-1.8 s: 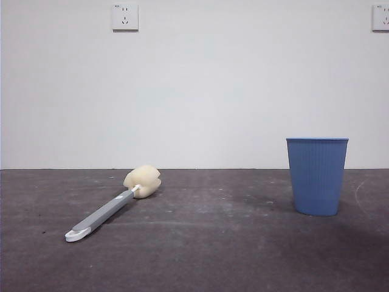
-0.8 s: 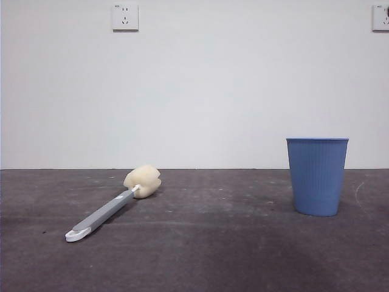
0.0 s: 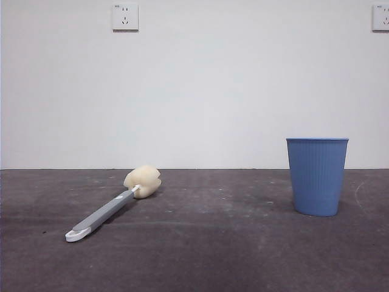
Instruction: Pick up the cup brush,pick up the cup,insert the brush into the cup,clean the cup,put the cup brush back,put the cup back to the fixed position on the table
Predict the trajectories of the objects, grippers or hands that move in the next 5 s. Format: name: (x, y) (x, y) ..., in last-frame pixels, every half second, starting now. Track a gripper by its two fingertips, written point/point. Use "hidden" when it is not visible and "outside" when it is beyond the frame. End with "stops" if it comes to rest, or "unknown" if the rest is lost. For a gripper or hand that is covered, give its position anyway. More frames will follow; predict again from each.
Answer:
cup brush with grey handle and sponge head: (117, 202) (117, 202) (117, 202) (117, 202) (117, 202) (117, 202) (117, 202) (118, 202) (128, 198) (139, 168) (126, 80)
left gripper: outside outside outside (27, 87)/(57, 70) (67, 170)/(125, 167) (62, 216)/(122, 222) (69, 220)/(109, 225) (79, 224)/(102, 229) (82, 221)/(98, 225) (87, 185)/(103, 189) (65, 97)/(81, 99)

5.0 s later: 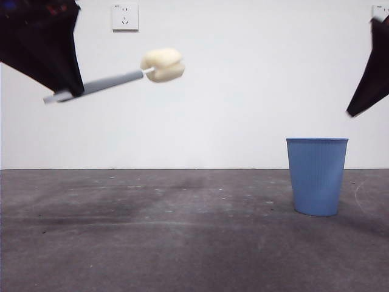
cup brush with grey handle and sponge head: (126, 77) (128, 72) (129, 71) (129, 72) (127, 78) (127, 87) (132, 97) (139, 73) (149, 81) (161, 90) (170, 120)
blue ribbed plastic cup: (317, 175) (317, 175) (316, 175) (315, 172) (316, 143) (328, 100) (367, 74) (374, 83) (313, 86) (278, 97) (249, 118)
left gripper: (64, 93)/(80, 96) (61, 86)/(75, 89) (60, 84)/(74, 86) (58, 85)/(73, 87) (49, 90)/(64, 92) (35, 98)/(49, 100) (16, 105)/(27, 108) (1, 67)/(8, 71) (14, 76)/(21, 80) (21, 84)/(27, 88) (56, 113)/(61, 118)
right gripper: (349, 114)/(388, 133) (318, 163)/(365, 176) (296, 191)/(342, 200) (293, 194)/(329, 197) (296, 166)/(329, 170) (314, 127)/(343, 130) (379, 111)/(388, 101) (386, 114)/(386, 96) (344, 117)/(330, 98) (314, 128)/(295, 106) (290, 147)/(266, 124)

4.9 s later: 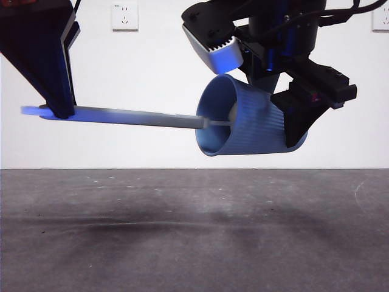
cup brush with grey handle and sponge head: (173, 120) (148, 118) (138, 118) (164, 130) (137, 124) (87, 107) (81, 68) (104, 98) (117, 178) (105, 201) (104, 201)
blue ribbed plastic cup: (249, 118) (246, 118) (242, 118) (242, 121) (239, 121) (237, 125) (252, 29) hidden hidden hidden hidden
left gripper: (60, 114)/(65, 119) (26, 107)/(29, 112) (11, 104)/(13, 109) (41, 128)/(47, 133) (19, 119)/(21, 124) (0, 82)/(0, 87) (0, 44)/(0, 48) (45, 108)/(62, 108) (75, 198)/(94, 195) (66, 226)/(84, 226) (56, 175)/(98, 161)
right gripper: (290, 147)/(266, 123) (287, 147)/(264, 124) (283, 149)/(260, 125) (283, 151)/(261, 127) (279, 151)/(258, 127) (274, 151)/(258, 129) (268, 64)/(268, 45) outside outside outside outside

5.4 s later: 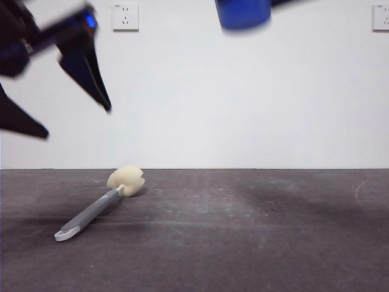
blue ribbed plastic cup: (239, 0) (283, 116) (283, 166) (286, 174) (286, 178) stops
left gripper: (48, 135)/(109, 111) (19, 99)/(79, 66) (19, 98)/(79, 68) (21, 96)/(79, 67) (21, 95)/(79, 67) (26, 95)/(83, 64) (50, 82)/(93, 45) (75, 52)/(100, 11) outside outside outside
right gripper: (234, 0)/(258, 7) (260, 149)/(291, 147) (262, 195)/(291, 190) (264, 207)/(299, 201) (268, 217)/(313, 209) (298, 177)/(351, 179) (343, 65)/(388, 79) (370, 18)/(388, 40) stops

